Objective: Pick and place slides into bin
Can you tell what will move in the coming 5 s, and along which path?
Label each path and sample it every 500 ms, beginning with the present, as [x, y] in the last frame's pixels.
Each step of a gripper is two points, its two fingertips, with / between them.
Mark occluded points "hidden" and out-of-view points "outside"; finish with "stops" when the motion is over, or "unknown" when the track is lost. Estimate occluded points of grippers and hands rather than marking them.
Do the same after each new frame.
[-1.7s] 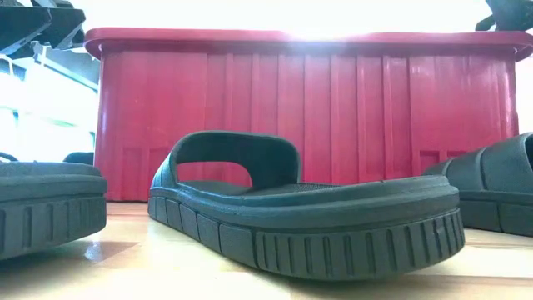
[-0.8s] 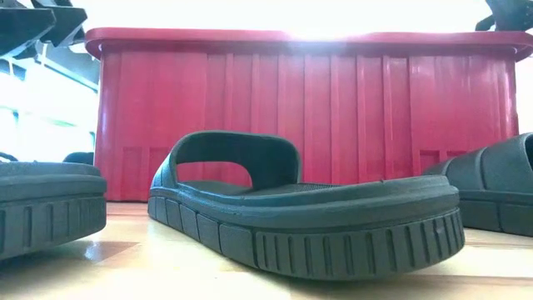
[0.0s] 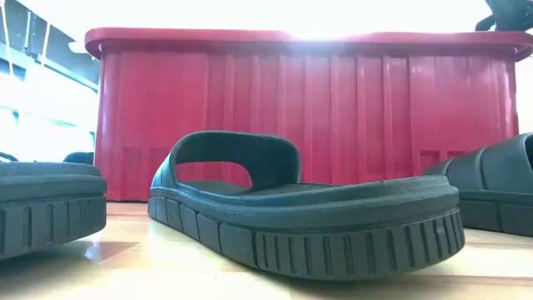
black slide sandal: [503, 185] [503, 185] [503, 185] [503, 185] [503, 185] [503, 185] [503, 185] [503, 185] [503, 185] [503, 185] [490, 192]
right gripper: [477, 29]/[500, 33] [480, 10]/[495, 2] outside outside outside outside outside outside outside outside outside

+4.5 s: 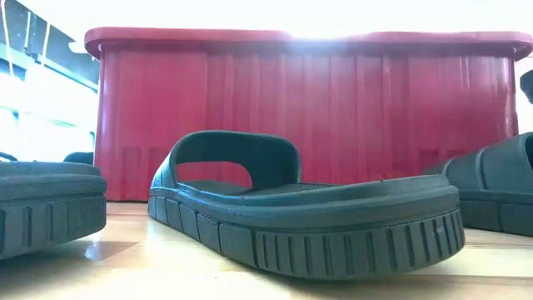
black slide sandal: [503, 185] [490, 192] [489, 196] stops
right gripper: outside outside outside outside outside [350, 57]/[367, 57] [352, 65]/[372, 65] [354, 73]/[378, 73] [320, 44]/[344, 48] [286, 15]/[299, 28] [272, 4]/[274, 21]

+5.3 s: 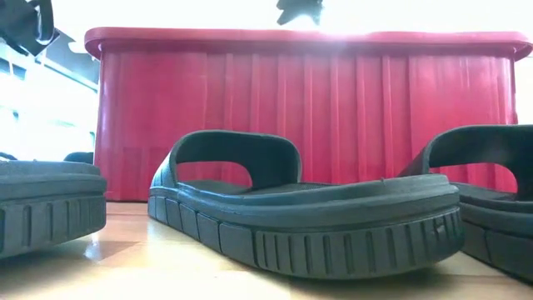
black slide sandal: [42, 208] [42, 208] [42, 208] [41, 208] [35, 208] [30, 208] stops
left gripper: [23, 54]/[37, 55] [27, 74]/[24, 73] [32, 95]/[10, 90] [35, 111]/[0, 104] outside outside outside [310, 62]/[323, 62] [287, 103]/[309, 103] [285, 92]/[313, 92] [296, 57]/[321, 57]
right gripper: [277, 6]/[279, 22] [283, 14]/[295, 25] [289, 22]/[312, 27] [293, 28]/[325, 29] outside outside outside outside outside outside outside

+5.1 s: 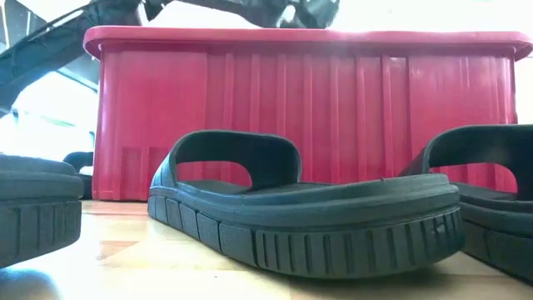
black slide sandal: [488, 198] [488, 198] [488, 198] [488, 198] [486, 203] [483, 199] [484, 171] [484, 143] [471, 102] hidden [255, 10]
left gripper: [298, 50]/[323, 50] [287, 14]/[321, 19] outside outside outside outside outside outside outside outside outside
right gripper: outside outside outside outside [490, 141]/[509, 139] [484, 180]/[512, 178] [475, 146]/[500, 144] [466, 112]/[488, 110] [454, 54]/[475, 52] outside outside

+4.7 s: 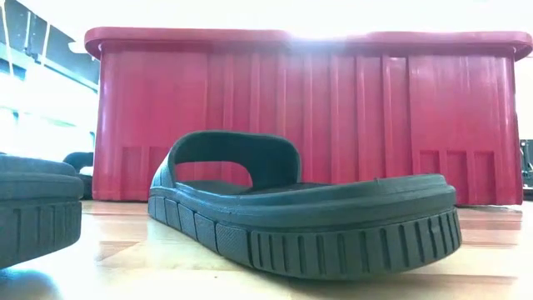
red plastic bin: [307, 116] [307, 116] [307, 116] [285, 116] stops
right gripper: outside outside [240, 62]/[253, 62] [229, 112]/[246, 112] [226, 92]/[253, 92] [232, 54]/[261, 54] [259, 14]/[286, 11] outside outside outside outside

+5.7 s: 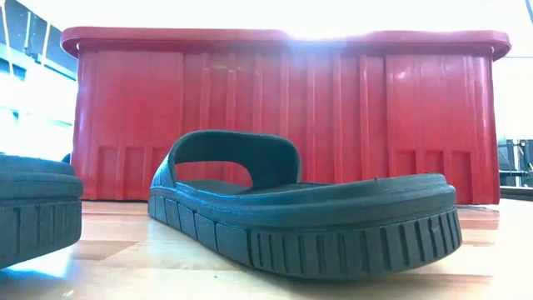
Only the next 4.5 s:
black slide sandal: [30, 208] [30, 208] [19, 211] [7, 214] hidden [25, 5] [93, 3] hidden hidden hidden

